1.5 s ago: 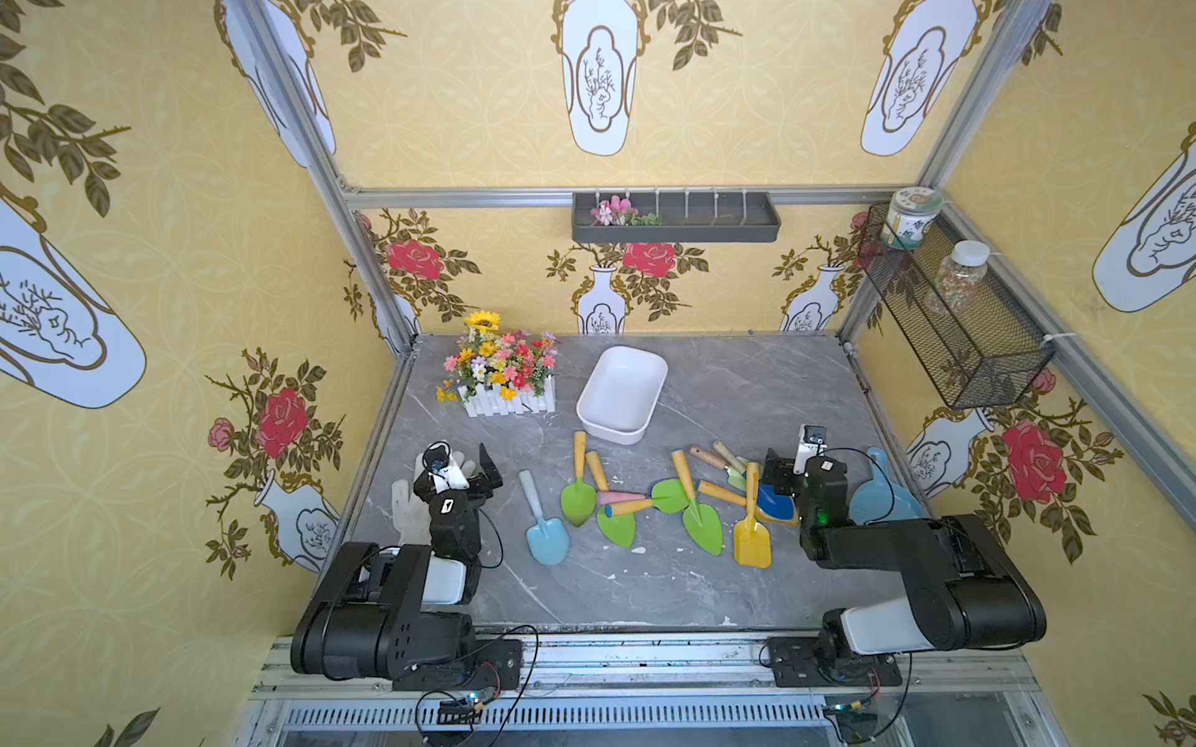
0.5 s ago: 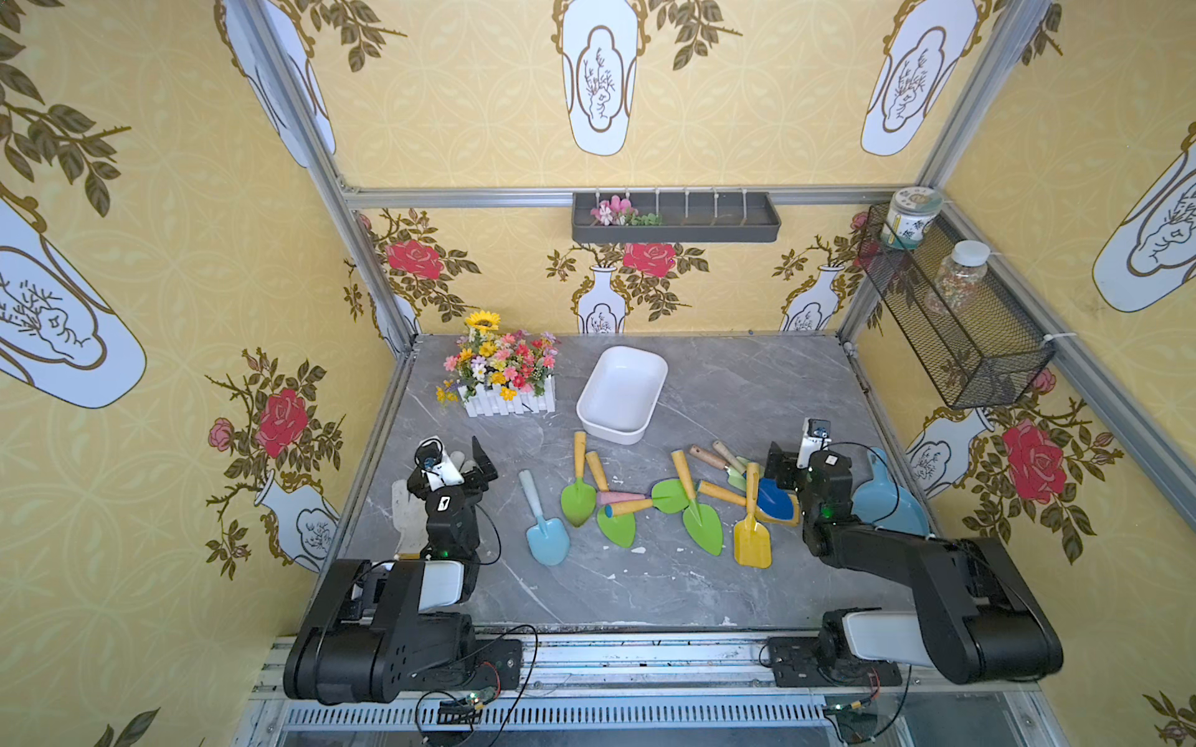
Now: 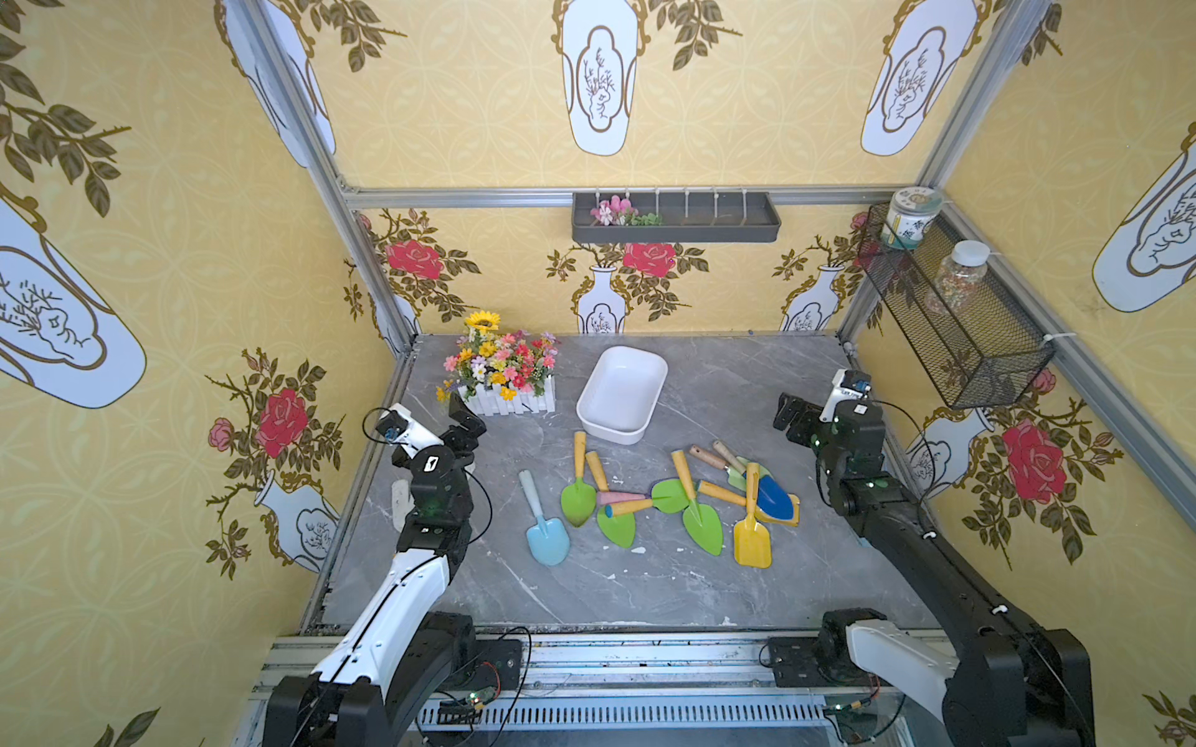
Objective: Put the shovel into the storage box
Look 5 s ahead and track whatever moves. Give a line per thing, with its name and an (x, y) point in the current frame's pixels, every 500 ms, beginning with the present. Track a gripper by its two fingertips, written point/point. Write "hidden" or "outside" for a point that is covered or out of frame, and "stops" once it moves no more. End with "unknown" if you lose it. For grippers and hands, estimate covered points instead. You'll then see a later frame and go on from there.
white storage box: (622, 394) (622, 394) (622, 394) (622, 396) (632, 408) stops
green shovel with yellow handle: (697, 508) (697, 508) (697, 508) (697, 508) (697, 508) (697, 508) (697, 508) (697, 508) (694, 499) (688, 478) (681, 456)
robot's left gripper: (419, 426)/(458, 397) (491, 425)/(506, 412) (516, 469)/(530, 455) (516, 485)/(531, 470) (518, 490)/(533, 474) (521, 488)/(536, 472) (541, 485)/(557, 471) (556, 488)/(574, 476) stops
robot's right gripper: (783, 396)/(826, 411) (705, 407)/(733, 418) (641, 421)/(667, 428) (642, 427)/(661, 431) (665, 439)/(674, 440) (663, 436)/(684, 437) (690, 451)/(717, 452) (681, 490)/(705, 489) (679, 491)/(697, 489) (680, 487)/(689, 486) (674, 443)/(684, 443)

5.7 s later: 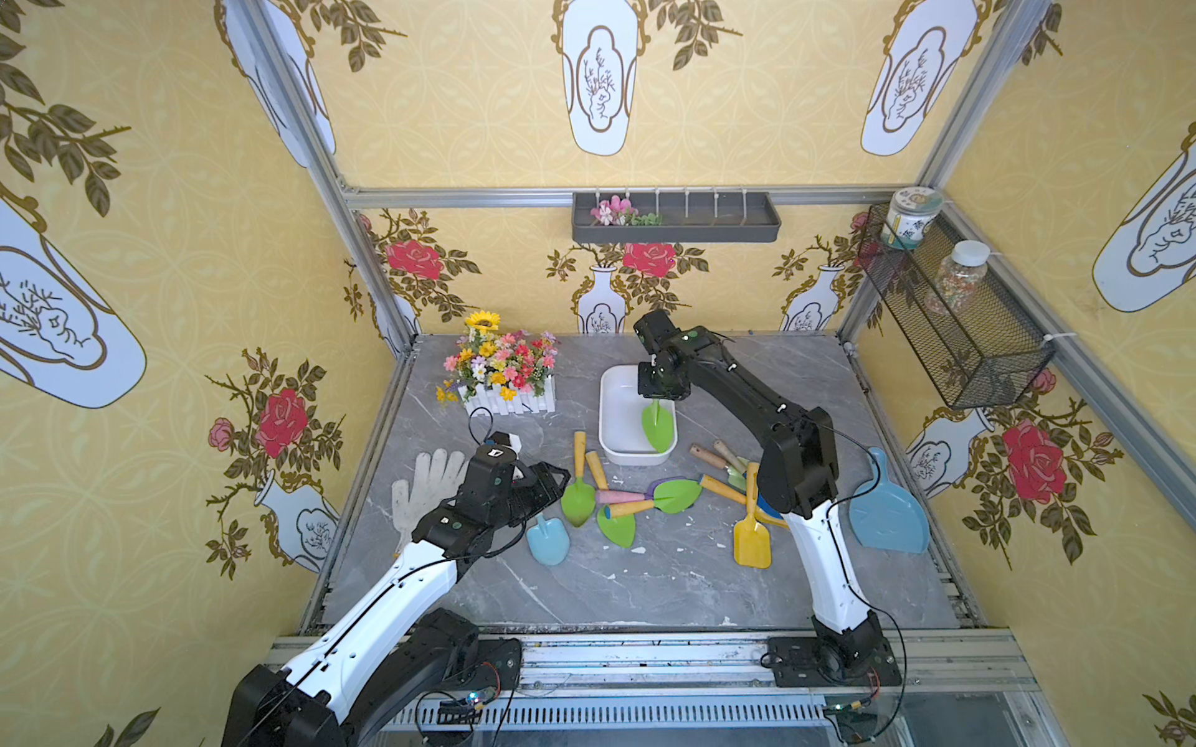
green shovel with yellow handle: (658, 405) (664, 422) (667, 433) stops
light blue shovel: (544, 525) (544, 525) (544, 525) (544, 525) (544, 525) (544, 525) (544, 524) (544, 522) (546, 521) (548, 497) (572, 463)
robot's left gripper: (555, 487)/(572, 474) (555, 491)/(572, 478) (553, 490)/(570, 477) (544, 492)/(564, 478) (536, 496)/(554, 482) (532, 498)/(548, 486) (533, 509)/(546, 499) (537, 507)/(546, 500) (537, 508)/(544, 502) (541, 481)/(548, 477) (565, 448)/(573, 444)
robot's right gripper: (652, 391)/(660, 391) (660, 415)/(667, 415) (662, 421)/(676, 420) (657, 416)/(676, 415) (635, 443)/(658, 439) (608, 495)/(629, 486) (618, 510)/(639, 501) (618, 508)/(640, 499) (623, 503)/(645, 495) (634, 493)/(656, 488) (658, 480)/(680, 479)

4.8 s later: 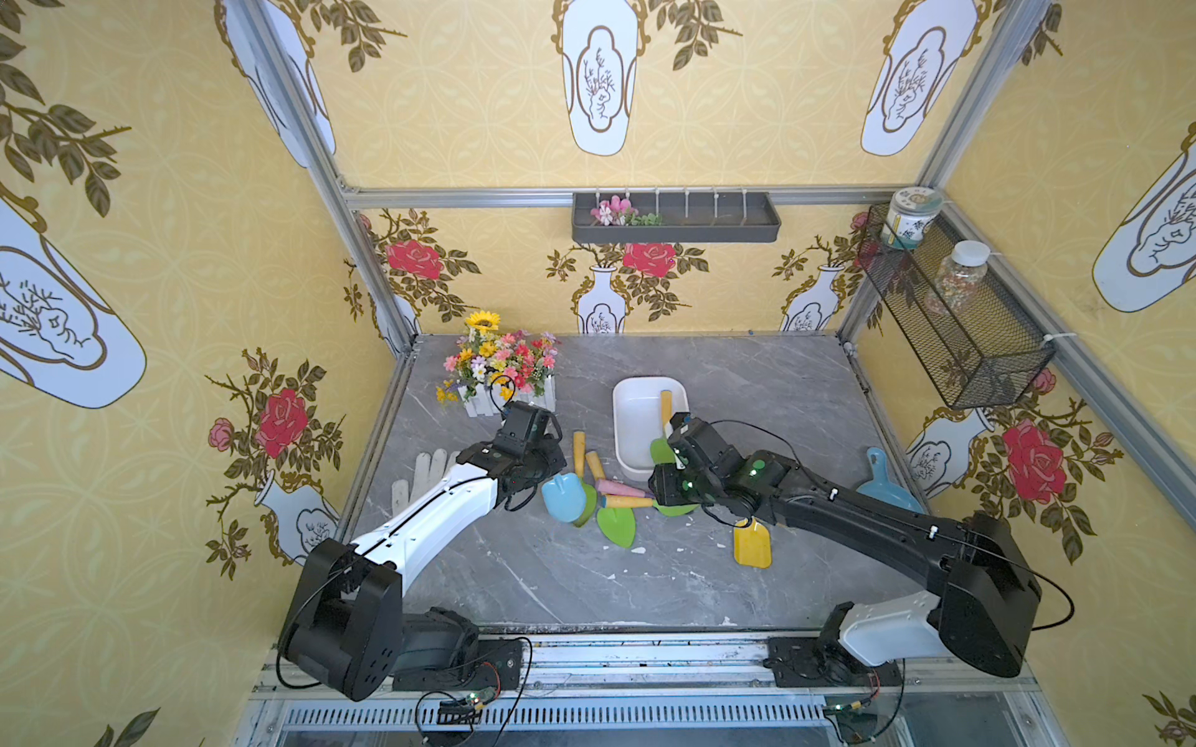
light blue shovel: (557, 478) (594, 441) (628, 416) (632, 424) (633, 430) stops
robot's left gripper: (552, 461)/(559, 457) (594, 423)/(602, 420) (628, 400)/(636, 397) (635, 408)/(643, 406) (630, 415)/(638, 414) (628, 416)/(638, 414) (631, 401)/(644, 399) (631, 397)/(645, 395) (614, 419)/(631, 416) (595, 469)/(612, 464) (621, 502)/(637, 499)
robot's right gripper: (649, 484)/(672, 482) (666, 481)/(688, 481) (677, 482)/(699, 483) (682, 481)/(705, 482) (683, 482)/(706, 484) (684, 483)/(707, 485) (682, 483)/(706, 485) (679, 479)/(704, 481) (674, 474)/(702, 477) (679, 474)/(708, 478) (715, 483)/(743, 490)

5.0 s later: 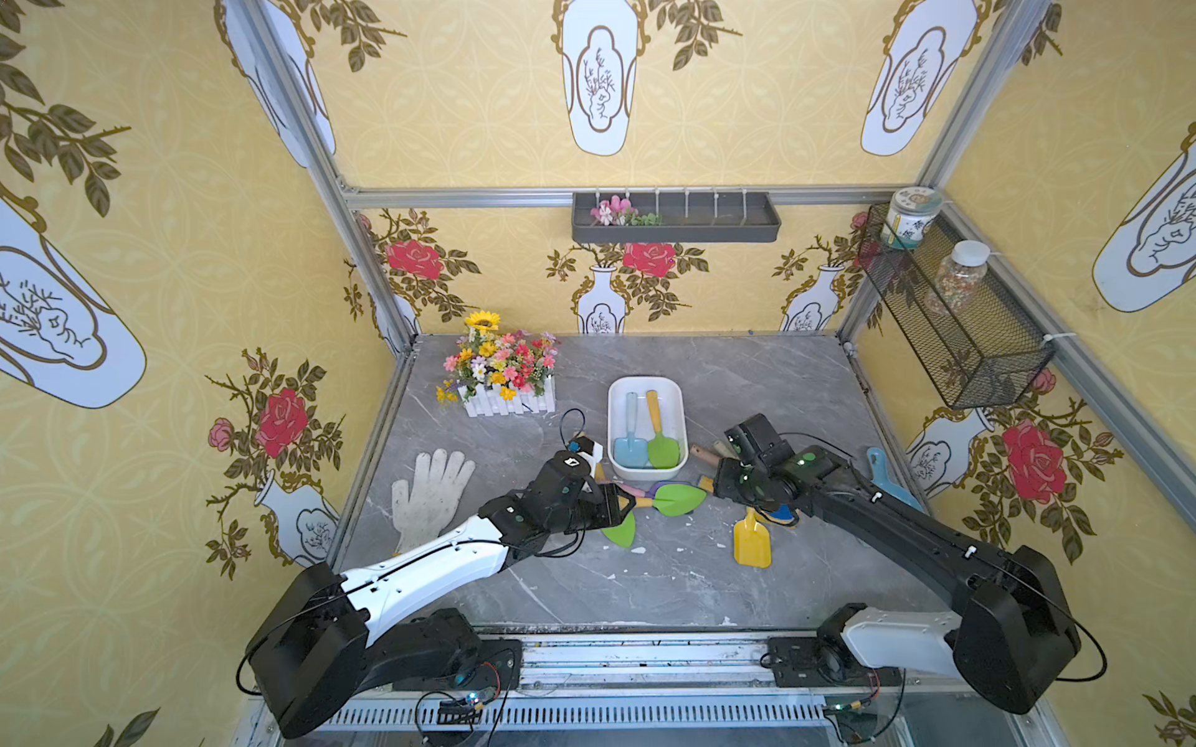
yellow square shovel: (751, 525) (751, 525) (751, 525) (751, 525) (742, 514) (730, 500) (718, 486) (690, 446) (667, 419) (666, 425) (667, 432)
robot's left gripper: (621, 502)/(637, 499) (643, 506)/(659, 505) (644, 506)/(661, 505) (644, 506)/(660, 506) (644, 507)/(661, 506) (644, 504)/(660, 503) (626, 490)/(643, 486) (600, 488)/(616, 482) (591, 492)/(607, 485) stops
robot's right gripper: (715, 483)/(743, 490) (741, 500)/(768, 510) (741, 500)/(762, 508) (739, 502)/(757, 509) (739, 504)/(753, 509) (739, 500)/(748, 503) (716, 474)/(726, 476) (682, 427)/(692, 427) (656, 395)/(664, 395) (659, 412)/(667, 411) (658, 417)/(672, 416)

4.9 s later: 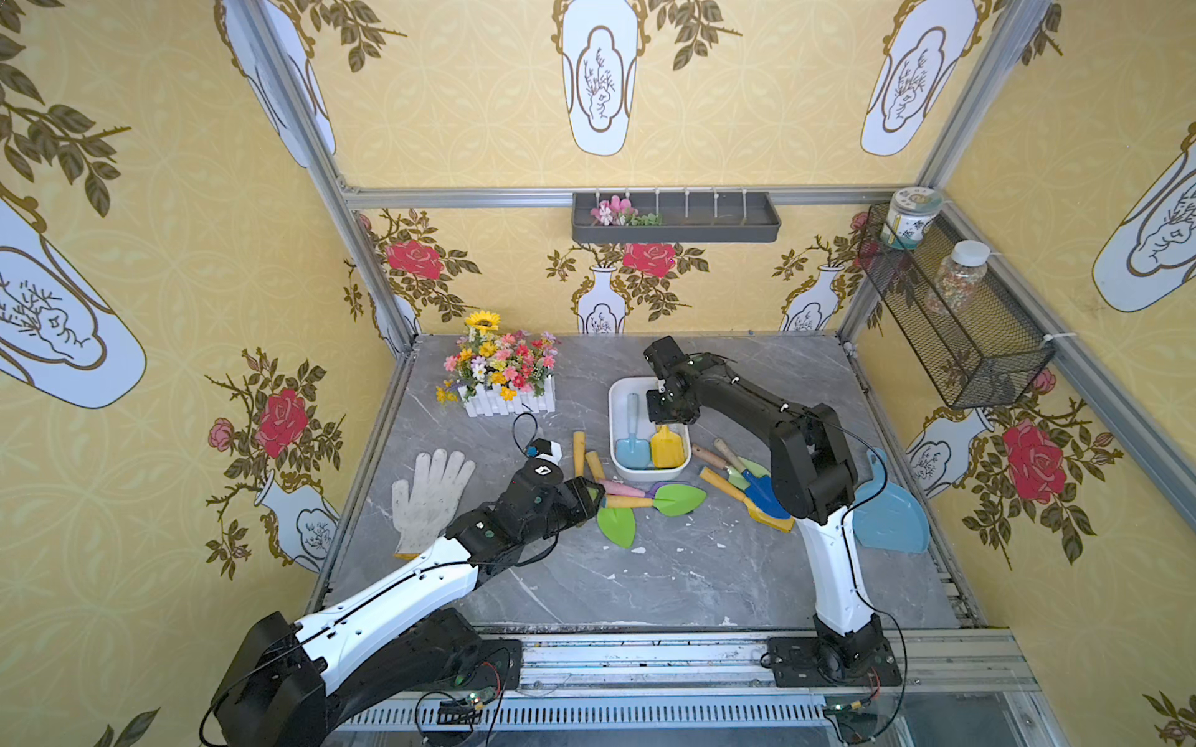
robot's left gripper: (590, 495)/(606, 488) (591, 495)/(607, 487) (592, 489)/(609, 482) (581, 486)/(598, 478) (567, 480)/(582, 471) (566, 477)/(579, 469) (577, 470)/(589, 464) (579, 470)/(591, 464) (580, 467)/(589, 463) (575, 468)/(583, 465) (569, 462)/(577, 459)
robot's right gripper: (659, 417)/(670, 416) (654, 412)/(670, 411) (651, 429)/(669, 427) (646, 456)/(665, 454) (632, 486)/(652, 482) (624, 497)/(643, 492) (623, 499)/(643, 495) (624, 500)/(643, 495) (621, 497)/(641, 492) stops

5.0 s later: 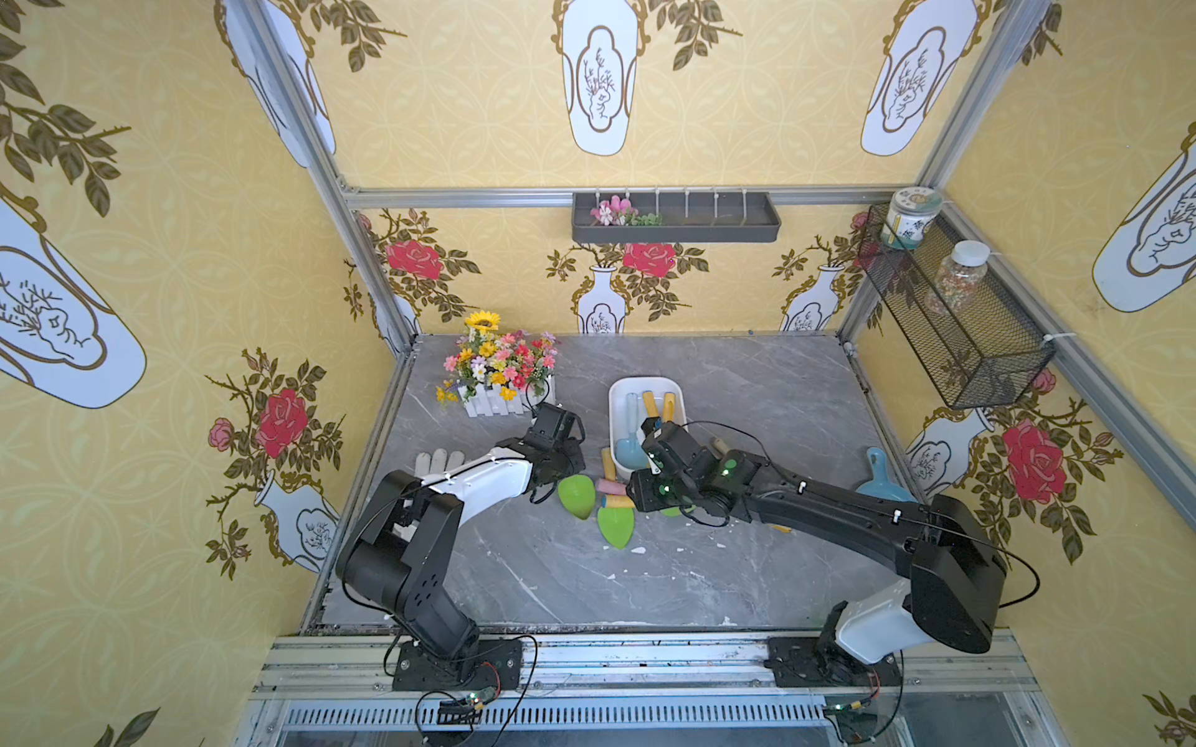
green shovel with wooden handle: (574, 476) (586, 451) (613, 425) (632, 417) (632, 424) (630, 430) stops
robot's left gripper: (569, 462)/(577, 459) (574, 437)/(581, 435) (611, 407)/(619, 405) (634, 396)/(642, 395) (632, 406)/(640, 406) (628, 410)/(636, 410) (626, 404)/(638, 403) (626, 403)/(640, 402) (614, 434)/(629, 432) (599, 469)/(614, 466) (601, 480)/(616, 476)
robot's right gripper: (628, 491)/(648, 487) (638, 479)/(659, 476) (657, 477)/(677, 476) (671, 481)/(691, 481) (675, 479)/(696, 480) (673, 477)/(694, 477) (675, 479)/(696, 479) (673, 473)/(696, 474) (677, 473)/(699, 474) (701, 469)/(725, 473) (739, 470)/(761, 476)

